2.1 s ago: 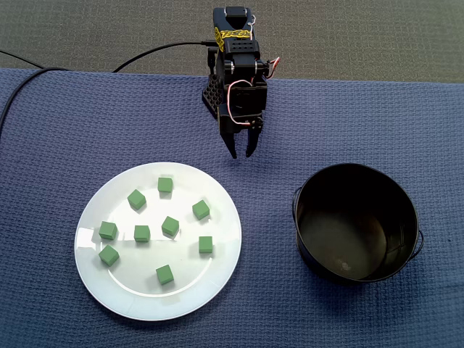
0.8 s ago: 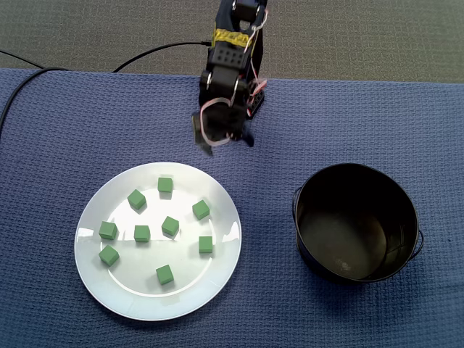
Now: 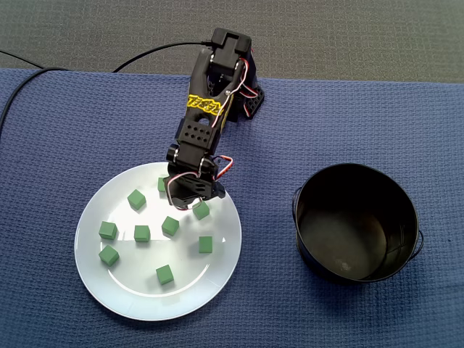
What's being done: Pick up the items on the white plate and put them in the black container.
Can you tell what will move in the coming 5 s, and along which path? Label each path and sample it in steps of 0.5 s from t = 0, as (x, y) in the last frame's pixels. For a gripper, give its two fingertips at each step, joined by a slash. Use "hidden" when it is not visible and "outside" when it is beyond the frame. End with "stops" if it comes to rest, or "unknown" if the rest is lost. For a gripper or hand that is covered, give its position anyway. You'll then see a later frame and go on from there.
green cube: (201, 210) (201, 210) (206, 202) (249, 204) (321, 221) (336, 242) (334, 248) stops
green cube: (206, 244) (206, 244) (206, 244) (206, 244) (206, 244) (206, 244) (206, 244) (206, 244) (224, 239) (277, 222) (330, 205)
gripper: (187, 209)/(211, 207) (190, 216)/(204, 215) (196, 211)/(199, 210) (241, 198)/(243, 199) (332, 218)/(334, 220) (326, 210)/(348, 226) (184, 210)/(174, 233) (197, 221)/(188, 249) (204, 228)/(202, 246) (208, 230)/(208, 233) (244, 192)/(245, 194)

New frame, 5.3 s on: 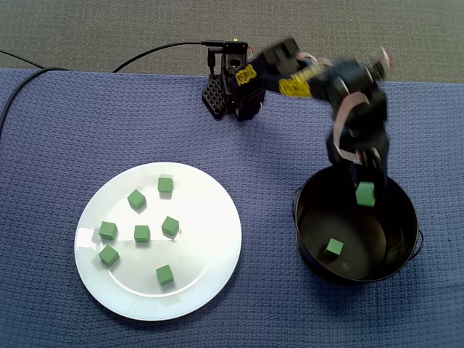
green cube: (365, 194) (361, 205) stops
gripper: (356, 189)/(359, 190) (353, 198)/(366, 202) (238, 187)/(286, 195) (170, 171)/(209, 177) (157, 170)/(192, 177) (156, 179)/(189, 185) (156, 180)/(184, 185) (157, 179)/(168, 181) (162, 176)/(164, 176) (159, 177)/(180, 180) (151, 188)/(174, 191)

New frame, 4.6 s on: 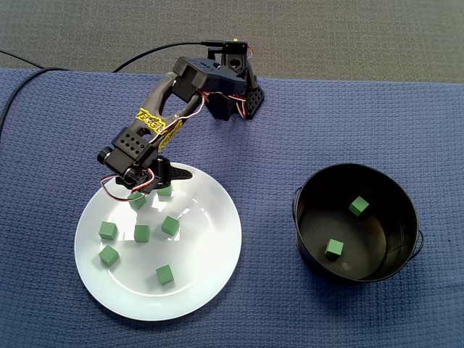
green cube: (164, 189) (164, 189) hidden hidden (226, 204) (357, 238) (365, 242) (373, 245) stops
gripper: (158, 179)/(180, 181) (150, 188)/(172, 191) (157, 187)/(159, 187) (156, 187)/(158, 188) (218, 203)/(221, 204) (354, 240)/(356, 241) (345, 225)/(369, 238) (181, 198)/(206, 212) (136, 203)/(158, 220) (147, 213)/(170, 229) (157, 223)/(179, 238)

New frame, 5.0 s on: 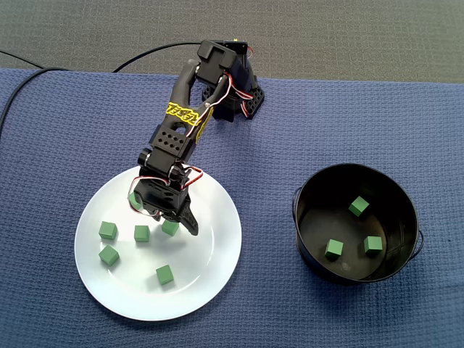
green cube: (170, 226) (170, 226) (168, 226) (202, 223) (262, 219) (322, 214) (336, 231) (336, 236) stops
gripper: (157, 223)/(179, 238) (159, 226)/(176, 236) (160, 227)/(162, 228) (162, 219)/(164, 221) (227, 196)/(229, 198) (323, 208)/(325, 209) (326, 206)/(353, 218) (189, 170)/(211, 194) (124, 157)/(132, 187) (117, 167)/(130, 195) (115, 174)/(132, 199)

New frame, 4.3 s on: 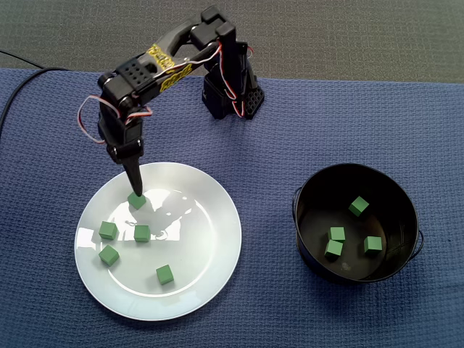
green cube: (136, 199) (136, 199) (136, 199) (136, 199) (134, 198) (132, 197) (158, 187) (232, 182) (319, 206) (373, 225) (376, 233)
gripper: (117, 162)/(126, 193) (115, 173)/(131, 198) (114, 178)/(132, 201) (115, 185)/(133, 206) (123, 195)/(140, 213) (123, 199)/(124, 200) (125, 187)/(126, 189) (209, 185)/(211, 186) (363, 215)/(366, 216) (356, 208)/(387, 209) (182, 208)/(217, 215)

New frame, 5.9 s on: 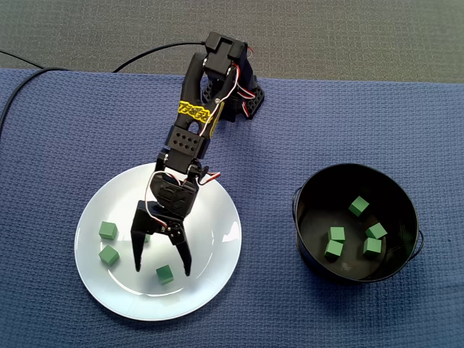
green cube: (165, 275) (165, 275) (161, 274) (163, 266) (219, 224) (349, 192) (352, 220) stops
gripper: (135, 274)/(168, 286) (146, 278)/(176, 288) (147, 281)/(167, 288) (146, 279)/(149, 280) (208, 220)/(210, 221) (352, 190)/(354, 191) (350, 201)/(371, 213) (228, 178)/(260, 191) (169, 183)/(161, 212) (144, 204)/(135, 233) (145, 212)/(140, 232)

